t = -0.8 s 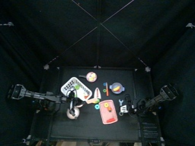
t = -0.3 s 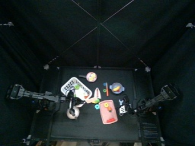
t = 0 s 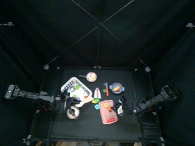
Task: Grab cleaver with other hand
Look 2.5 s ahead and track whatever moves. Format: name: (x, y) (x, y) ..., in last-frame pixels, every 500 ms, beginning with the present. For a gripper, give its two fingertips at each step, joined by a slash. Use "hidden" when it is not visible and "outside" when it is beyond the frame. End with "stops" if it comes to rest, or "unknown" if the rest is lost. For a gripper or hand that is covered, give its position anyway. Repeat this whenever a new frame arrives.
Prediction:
pink toy cleaver: (87, 101) (86, 106) (87, 101) (90, 98) (91, 97) (92, 97)
robot's left gripper: (79, 101)/(79, 104) (78, 105)/(78, 107) (80, 101)/(79, 103) (82, 98)/(82, 101) (84, 99)/(84, 101) (85, 98)/(84, 101)
robot's right gripper: (111, 108)/(114, 105) (107, 109)/(110, 105) (101, 108)/(103, 102) (96, 107)/(98, 101) (97, 104)/(99, 97) (97, 103)/(99, 96)

